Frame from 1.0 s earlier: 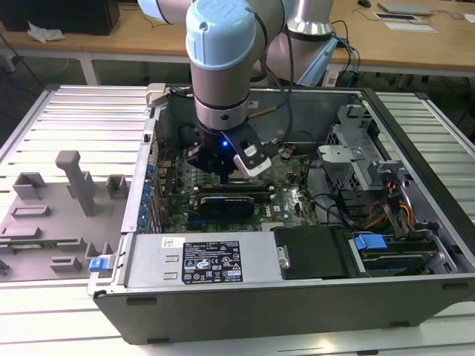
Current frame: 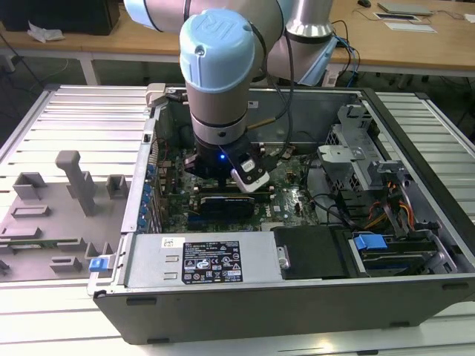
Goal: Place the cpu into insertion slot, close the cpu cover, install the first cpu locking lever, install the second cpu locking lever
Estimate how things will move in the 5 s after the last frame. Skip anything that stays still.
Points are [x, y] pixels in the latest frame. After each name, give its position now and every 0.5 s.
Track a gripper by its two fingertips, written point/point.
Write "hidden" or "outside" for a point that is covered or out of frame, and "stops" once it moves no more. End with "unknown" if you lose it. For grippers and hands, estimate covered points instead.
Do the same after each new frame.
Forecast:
gripper: [223, 183]/[223, 183] [220, 183]/[220, 183] [220, 184]/[220, 184] [219, 184]/[219, 184] [219, 183]/[218, 183] [219, 184]/[218, 184] [219, 181]/[218, 181] [220, 176]/[220, 176] [228, 177]/[227, 177] [238, 177]/[237, 177] [240, 177]/[240, 177]

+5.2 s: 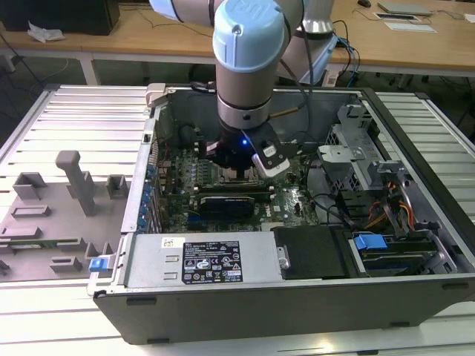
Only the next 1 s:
gripper: [241, 175]/[241, 175] [241, 170]/[241, 170] [242, 165]/[241, 165]

